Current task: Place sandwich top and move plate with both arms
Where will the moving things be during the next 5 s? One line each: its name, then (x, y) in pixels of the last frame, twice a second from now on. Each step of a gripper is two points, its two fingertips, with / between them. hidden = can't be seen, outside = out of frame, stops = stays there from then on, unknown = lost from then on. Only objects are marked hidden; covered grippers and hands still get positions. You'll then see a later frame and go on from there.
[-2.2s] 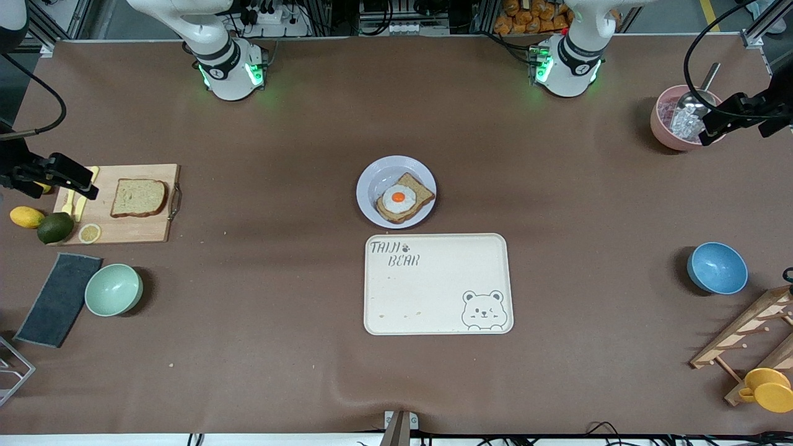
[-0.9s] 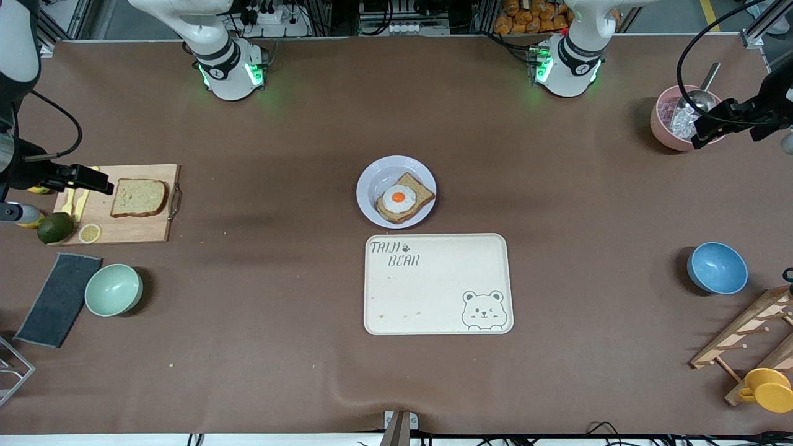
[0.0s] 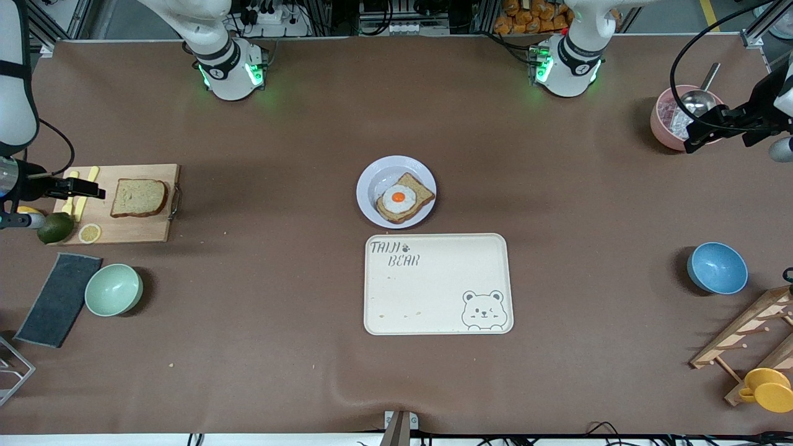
plain bread slice: (139, 198) (139, 198) (139, 198) (139, 198) (139, 198) (139, 198) (143, 198) (170, 200) (229, 199) (294, 193) (355, 184)
robot's right gripper: (68, 196)/(103, 195) (83, 201)/(103, 201) (96, 205)/(114, 205) (99, 204)/(115, 204) (108, 203)/(122, 203) (117, 201)/(119, 201) (120, 202)/(121, 201) (132, 204)/(133, 203) (208, 208)/(209, 207) (274, 198)/(275, 198) (337, 190)/(338, 189)

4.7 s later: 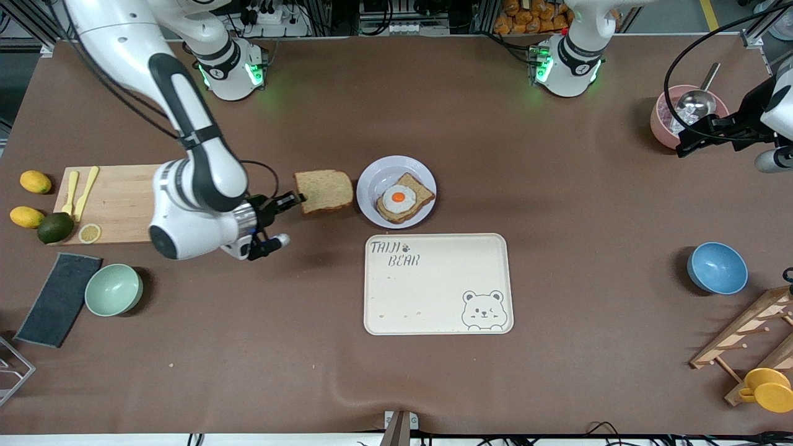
plain bread slice: (323, 191) (377, 181) (398, 182) stops
robot's left gripper: (681, 153)/(731, 147) (681, 155)/(732, 149) (681, 156)/(732, 150) (679, 157)/(729, 150) (683, 157)/(733, 151) (678, 157)/(727, 151) (620, 170)/(655, 172) (554, 177)/(581, 182) (510, 179)/(529, 186) (491, 179)/(501, 190) (459, 182)/(465, 194)
robot's right gripper: (303, 197)/(304, 196) (359, 185)/(360, 184) (377, 187)/(379, 186) (377, 192)/(381, 190) (364, 200)/(389, 191) (313, 223)/(341, 218) (233, 232)/(262, 230) (169, 246)/(198, 236) (106, 238)/(136, 225) (63, 211)/(103, 203) (52, 211)/(94, 203)

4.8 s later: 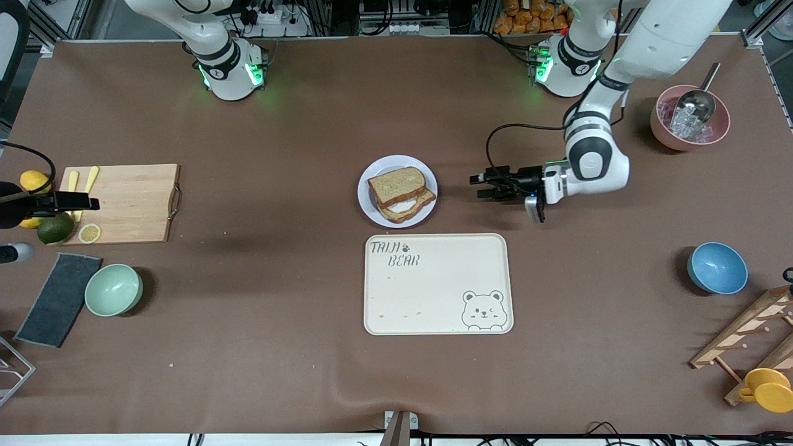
robot's left gripper: (469, 182)/(476, 194) (446, 179)/(454, 190) (438, 173)/(445, 184) (429, 171)/(436, 181) (428, 171)/(434, 180) (426, 172)/(432, 180) (426, 174)/(430, 180) (426, 176)/(429, 179) stops
robot's right gripper: (56, 211)/(97, 204) (57, 194)/(99, 193) (65, 181)/(111, 183) (58, 183)/(105, 186) (52, 186)/(99, 189) (38, 185)/(88, 189) (41, 185)/(91, 188) stops

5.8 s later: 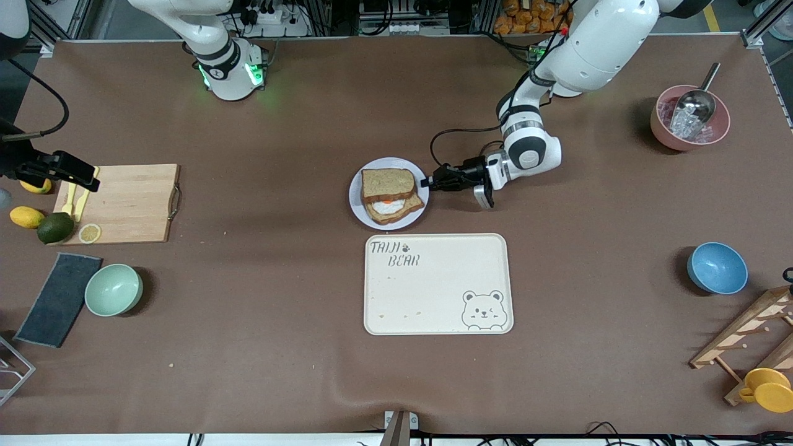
plain bread slice: (388, 186) (384, 190) (380, 194) (378, 199) (377, 205) (393, 230) (426, 252) (444, 263) (451, 271) (451, 274) (451, 278)
white round plate: (389, 193) (386, 198) (385, 202) (383, 207) (381, 214) (398, 239) (430, 261) (448, 272) (454, 280) stops
toast with fried egg: (394, 202) (391, 206) (390, 210) (389, 216) (388, 223) (406, 249) (441, 272) (459, 283) (464, 289) stops
robot's left gripper: (421, 185)/(422, 185) (417, 186)/(418, 187) (416, 190)/(417, 190) (413, 190)/(414, 190) (415, 196)/(415, 196) (434, 221)/(435, 221) (468, 238)/(468, 239) (484, 256)/(484, 256) (488, 259)/(488, 259) (487, 261)/(487, 261) (487, 265)/(486, 265)

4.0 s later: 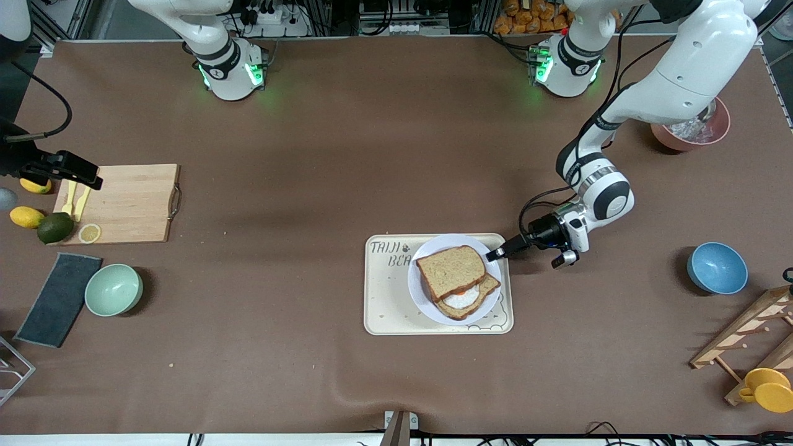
robot's left gripper: (488, 259)/(488, 259) (487, 261)/(487, 261) (487, 265)/(486, 266) (487, 266)/(487, 266) (488, 268)/(488, 268) (487, 268)/(487, 268) (489, 267)/(488, 269) (497, 265)/(493, 271) (502, 264)/(499, 268) (518, 263)/(515, 265) (538, 263)/(540, 261)

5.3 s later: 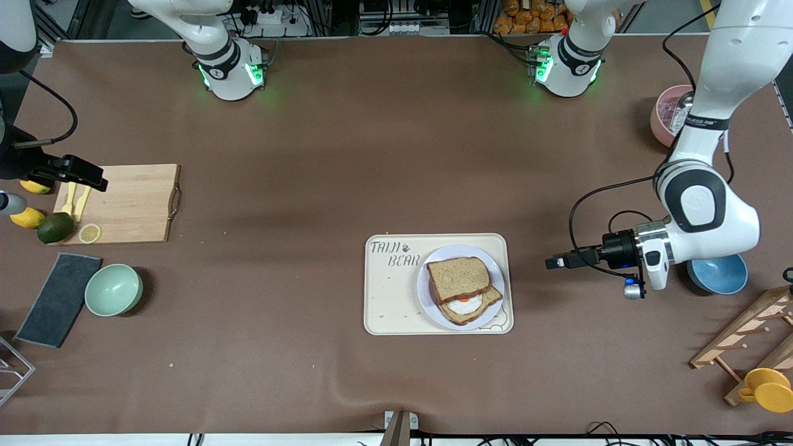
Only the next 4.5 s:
robot's left gripper: (547, 265)/(555, 259) (564, 251)/(582, 247) (600, 222)/(634, 224) (644, 191)/(695, 194) (694, 184)/(752, 180) (721, 190)/(781, 184) (694, 179)/(749, 174) (680, 161)/(733, 158) (687, 146)/(741, 141) (688, 141)/(742, 137)

